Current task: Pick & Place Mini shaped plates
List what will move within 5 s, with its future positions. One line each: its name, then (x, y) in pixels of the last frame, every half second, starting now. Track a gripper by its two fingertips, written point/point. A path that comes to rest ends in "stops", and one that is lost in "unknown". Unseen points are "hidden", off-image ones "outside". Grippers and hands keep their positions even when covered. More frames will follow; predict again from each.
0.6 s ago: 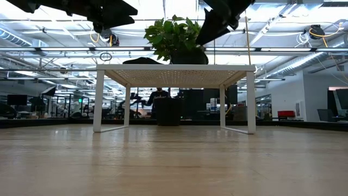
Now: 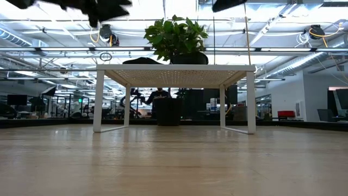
robot's left gripper: (132, 14)/(133, 5) outside (98, 5)/outside (99, 33)/(94, 24) (90, 46)/(84, 36) stops
robot's right gripper: (212, 14)/(213, 16) (262, 5)/(260, 10) (276, 36)/(272, 41) (278, 41)/(273, 46) (289, 36)/(282, 42) (312, 31)/(299, 37) (311, 28)/(299, 35) stops

